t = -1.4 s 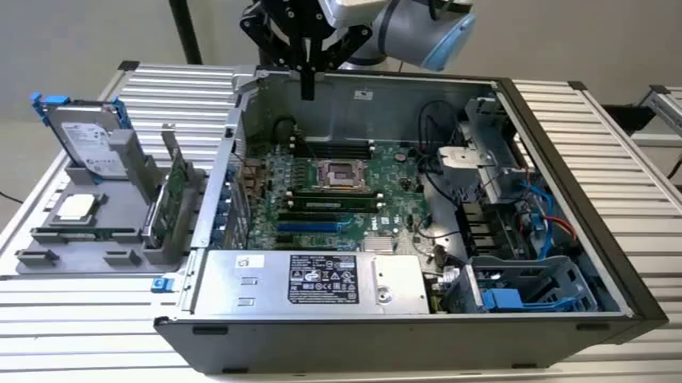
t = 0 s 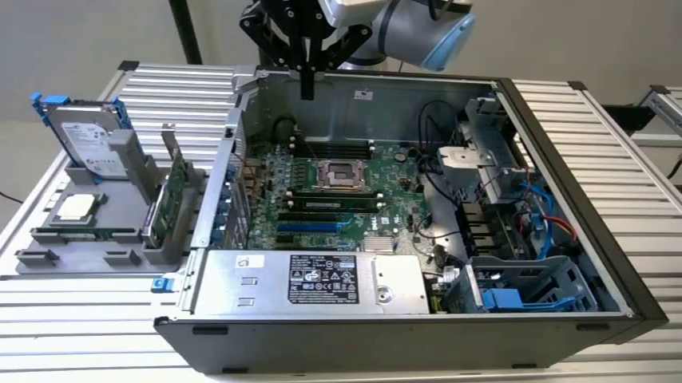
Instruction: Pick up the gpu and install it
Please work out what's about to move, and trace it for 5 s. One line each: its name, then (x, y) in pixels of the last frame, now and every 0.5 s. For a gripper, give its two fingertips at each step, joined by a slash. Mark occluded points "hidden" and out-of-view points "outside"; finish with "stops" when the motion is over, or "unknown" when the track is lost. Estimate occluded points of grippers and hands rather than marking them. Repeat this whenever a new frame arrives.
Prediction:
gripper: (307, 97)/(307, 97) (305, 97)/(305, 97) (302, 97)/(302, 97) (297, 97)/(297, 97) (292, 96)/(292, 96) (287, 96)/(287, 96) (282, 96)/(282, 96) (277, 96)/(277, 96) (273, 96)/(273, 96) (267, 96)/(267, 96) (262, 96)/(262, 96)

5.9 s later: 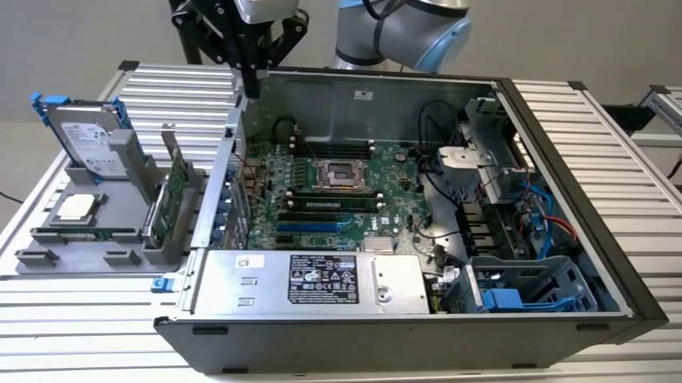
gripper: (254, 95)/(254, 95) (249, 95)/(249, 95) (244, 95)/(244, 95) (239, 95)/(239, 95) (233, 95)/(233, 95) (228, 94)/(228, 94) (223, 94)/(223, 94) (218, 94)/(218, 94) (213, 94)/(213, 94) (208, 94)/(208, 94) (202, 94)/(202, 94)

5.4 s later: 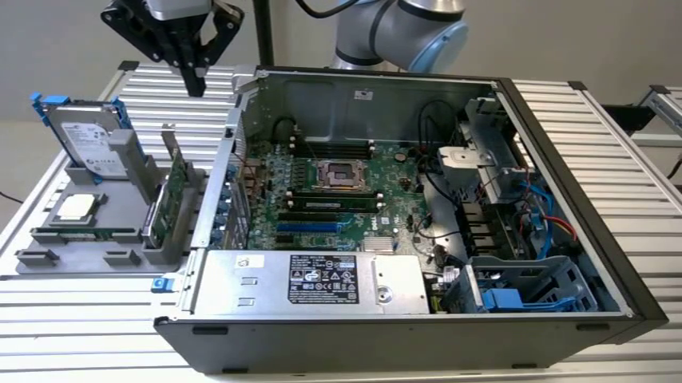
gripper: (198, 94)/(198, 94) (191, 93)/(191, 93) (184, 93)/(184, 93) (176, 93)/(176, 93) (169, 93)/(169, 93) (161, 92)/(161, 92) (153, 92)/(153, 92) (145, 92)/(145, 92) (137, 92)/(137, 92) (130, 91)/(130, 91) (123, 91)/(123, 91)

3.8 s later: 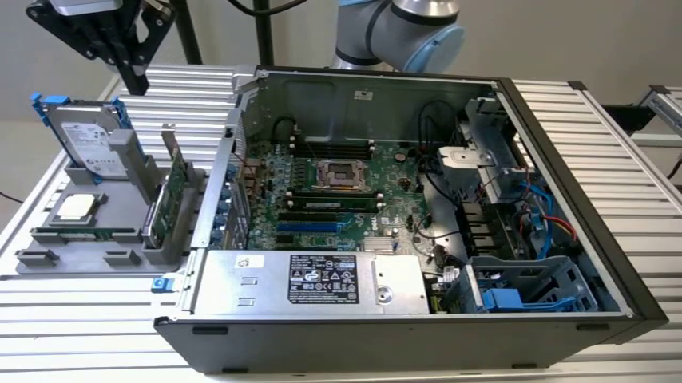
gripper: (140, 92)/(140, 92) (133, 92)/(133, 92) (126, 91)/(126, 91) (119, 91)/(119, 91) (114, 91)/(114, 91) (112, 91)/(112, 91) (112, 91)/(112, 91) (112, 91)/(112, 91) (112, 91)/(112, 91) (147, 83)/(66, 79) (147, 83)/(66, 79)

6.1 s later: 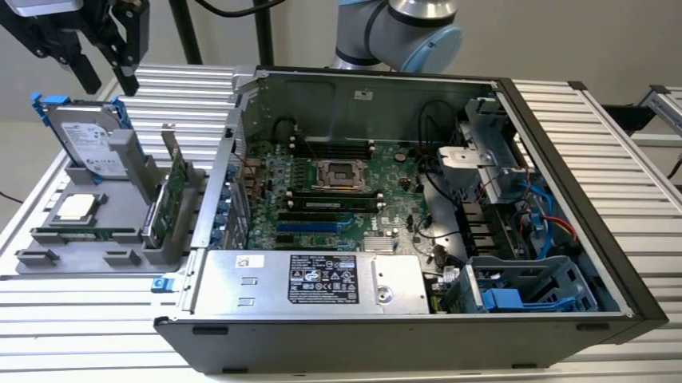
gripper: (147, 84)/(67, 80) (148, 85)/(68, 81) (148, 86)/(68, 82) (149, 88)/(69, 84) (150, 90)/(71, 86) (152, 93)/(73, 89) (155, 96)/(76, 92) (155, 97)/(77, 93) (156, 97)/(77, 93) stops

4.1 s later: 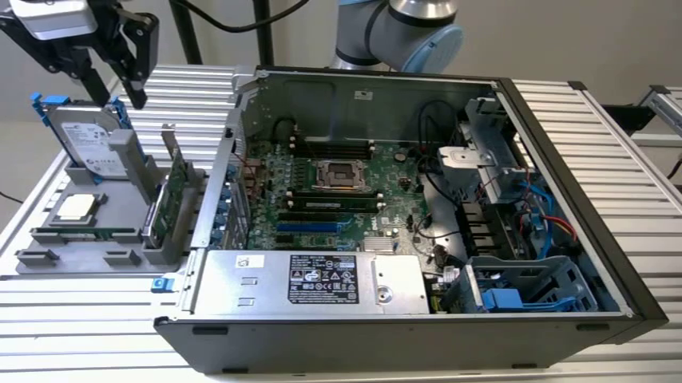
gripper: (156, 97)/(77, 94) (156, 99)/(78, 96) (158, 102)/(80, 98) (159, 105)/(82, 101) (160, 108)/(83, 104) (160, 110)/(84, 106) (161, 112)/(85, 108) (161, 113)/(85, 109) (162, 114)/(86, 110) stops

